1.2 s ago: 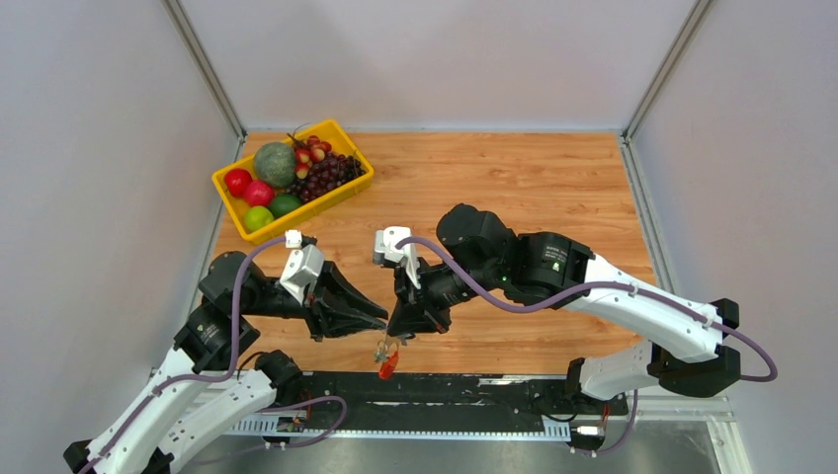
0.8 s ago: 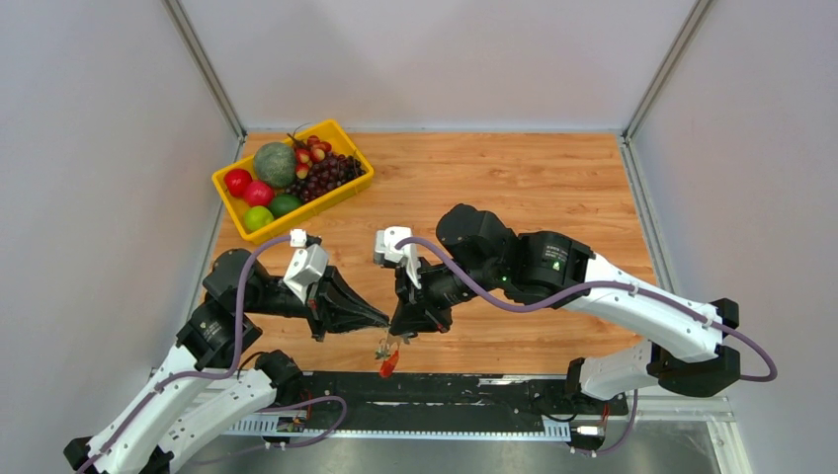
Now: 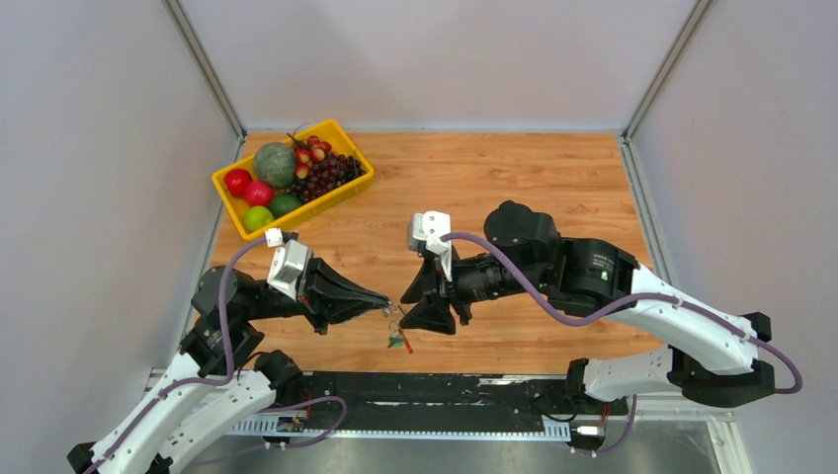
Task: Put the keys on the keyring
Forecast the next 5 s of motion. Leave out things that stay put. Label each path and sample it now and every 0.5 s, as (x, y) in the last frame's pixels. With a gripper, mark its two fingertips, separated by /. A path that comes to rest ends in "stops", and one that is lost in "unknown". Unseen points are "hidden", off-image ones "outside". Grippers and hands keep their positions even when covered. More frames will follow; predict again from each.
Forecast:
keyring with keys and red handle: (397, 329) (394, 329) (394, 330) (393, 329) (387, 330) (383, 334) (385, 344) (385, 361) (388, 364) (411, 339) (452, 291)
robot's left gripper: (387, 300)/(387, 300) (383, 300)/(383, 300) (382, 299)/(382, 299) (379, 300)/(379, 300) (377, 300)/(377, 300) (375, 299)/(375, 299) (376, 307)/(376, 307) (375, 337)/(375, 337) (358, 363)/(358, 363) (427, 285)/(427, 285) (448, 262)/(448, 262)
robot's right gripper: (400, 322)/(401, 301) (398, 306)/(399, 295) (394, 301)/(394, 297) (392, 309)/(392, 309) (391, 315)/(391, 315) (390, 315)/(390, 313) (392, 318)/(392, 306) (432, 322)/(431, 298) (415, 302)/(424, 284) (430, 285)/(444, 270) (465, 264)/(486, 254)

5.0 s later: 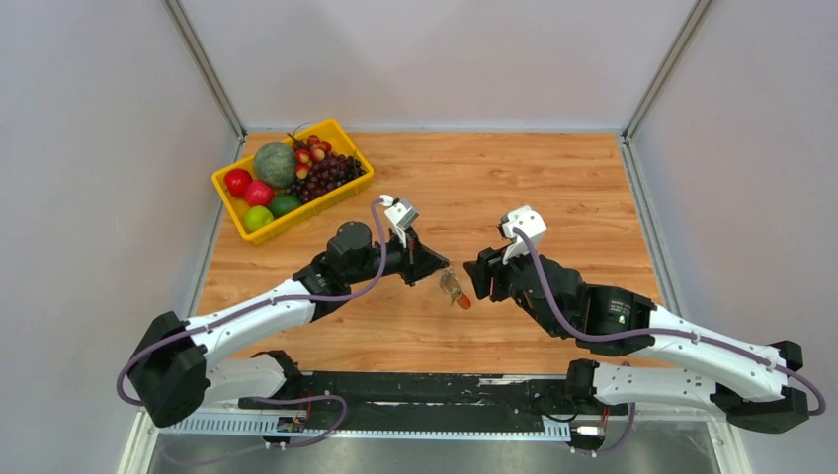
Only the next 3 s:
keyring with keys and red handle: (454, 288) (445, 285) (424, 283) (408, 282) stops
robot's left gripper: (448, 261)/(448, 261) (453, 254)/(453, 254) (424, 283)/(424, 283) (420, 277)/(430, 281) (417, 244)/(439, 260) (379, 239)/(410, 251) (346, 231)/(381, 240)
robot's right gripper: (466, 263)/(487, 254) (466, 267)/(487, 258) (461, 271)/(482, 261) (454, 274)/(479, 262) (440, 272)/(481, 254) (446, 242)/(491, 228) (452, 230)/(500, 220)

